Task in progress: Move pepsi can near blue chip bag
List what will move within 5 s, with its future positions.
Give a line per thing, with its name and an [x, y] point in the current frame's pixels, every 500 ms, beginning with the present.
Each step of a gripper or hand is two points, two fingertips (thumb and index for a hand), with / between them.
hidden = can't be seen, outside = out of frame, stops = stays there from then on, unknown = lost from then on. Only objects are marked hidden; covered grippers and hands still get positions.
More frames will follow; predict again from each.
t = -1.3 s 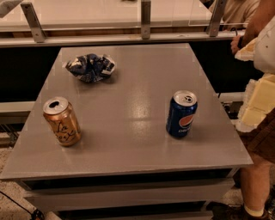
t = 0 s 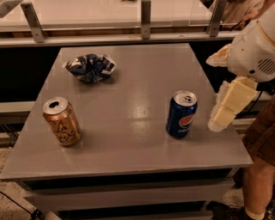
blue Pepsi can: [181, 114] [181, 114] [180, 116] [178, 118] [177, 121] [172, 95] [169, 86] [153, 78] [135, 70] [121, 68] [113, 69]
robot gripper with yellow fingers: [214, 129]/[207, 61] [193, 135]/[186, 71] [180, 133]/[175, 82] [172, 129]/[168, 94] [163, 124]/[161, 106] [158, 97]/[158, 79] [155, 89]/[156, 71] [139, 79]/[140, 62] [122, 71]/[123, 55] [109, 68]/[111, 53] [102, 69]/[104, 54]
human hand on the left: [245, 21]/[241, 28] outside outside outside [241, 89]/[245, 94] [228, 102]/[233, 109] [226, 107]/[231, 116] [226, 106]/[231, 116] [227, 107]/[232, 116] [228, 107]/[233, 116] outside
human hand on the right: outside outside outside outside [253, 55]/[255, 62] [249, 54]/[250, 64] [247, 55]/[248, 66] [247, 55]/[248, 65] [246, 55]/[248, 65] outside outside

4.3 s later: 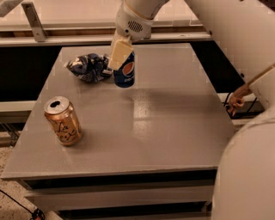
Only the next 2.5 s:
blue Pepsi can: [124, 67] [116, 68] [113, 69] [113, 69] [112, 73] [111, 76]
robot gripper with yellow fingers: [111, 68]/[113, 53] [104, 69]/[107, 54] [101, 69]/[104, 54] [101, 70]/[104, 55] [101, 75]/[104, 52] [101, 80]/[105, 48]

